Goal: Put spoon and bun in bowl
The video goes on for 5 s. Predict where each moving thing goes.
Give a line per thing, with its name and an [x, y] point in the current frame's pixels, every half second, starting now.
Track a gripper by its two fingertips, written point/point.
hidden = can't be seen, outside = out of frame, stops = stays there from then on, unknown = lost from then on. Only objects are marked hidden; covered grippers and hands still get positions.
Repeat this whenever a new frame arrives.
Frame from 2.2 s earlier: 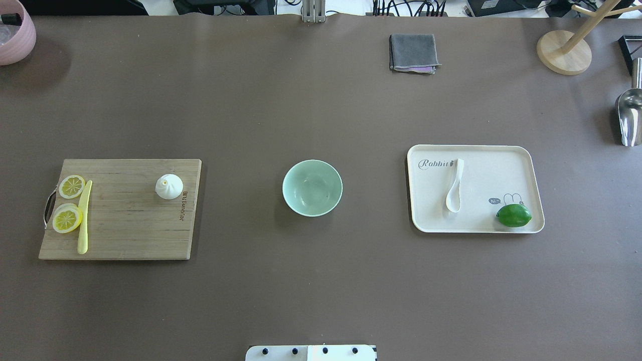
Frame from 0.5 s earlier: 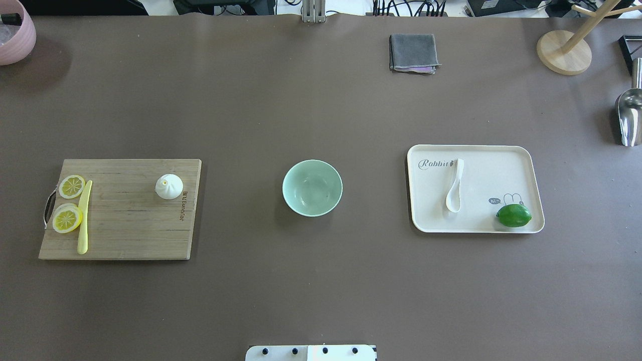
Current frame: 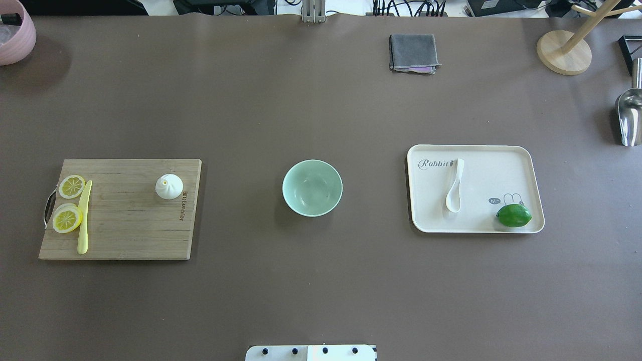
white ceramic spoon: [454, 188] [454, 188] [454, 188] [454, 188] [454, 188] [454, 188] [454, 188] [455, 188] [415, 172] [341, 163] [317, 181]
robot's left gripper: outside outside outside outside/[10, 123] [59, 129]/[97, 126] [72, 130]/[109, 128] [71, 130]/[108, 127] [71, 129]/[108, 127] [71, 129]/[109, 127] [75, 130]/[112, 127] [99, 133]/[135, 130]
robot's right gripper: outside outside outside [580, 132]/[617, 140] [487, 145]/[520, 157] [454, 169]/[483, 178] [447, 174]/[472, 181] [451, 177]/[460, 179] [423, 161]/[429, 163] [349, 145]/[355, 149] [321, 150]/[336, 162]

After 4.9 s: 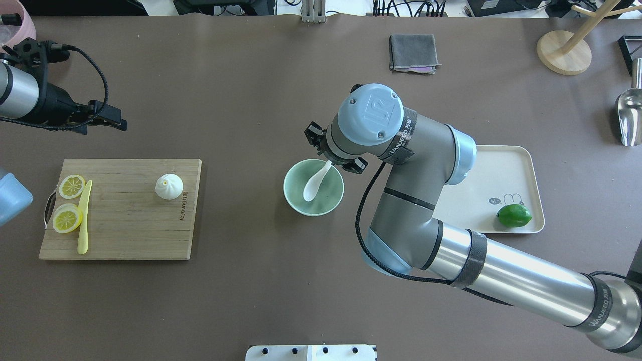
white steamed bun: [170, 187] [170, 187] [169, 186] [180, 182] [221, 176] [287, 169] [302, 194] stops
robot's left gripper: [89, 130]/[126, 127] [136, 159]/[172, 158] [148, 187]/[179, 193] [162, 190]/[170, 192] [224, 177]/[229, 177] [289, 175]/[292, 175] [279, 174]/[305, 175] [188, 146]/[223, 150] [35, 115]/[67, 129] outside outside
robot's right gripper: [323, 152]/[333, 159] [348, 138]/[381, 160] [386, 129]/[420, 151] [399, 132]/[434, 154] [454, 121]/[490, 142] [513, 121]/[553, 136] [521, 121]/[561, 135] [557, 114]/[599, 123] outside outside outside

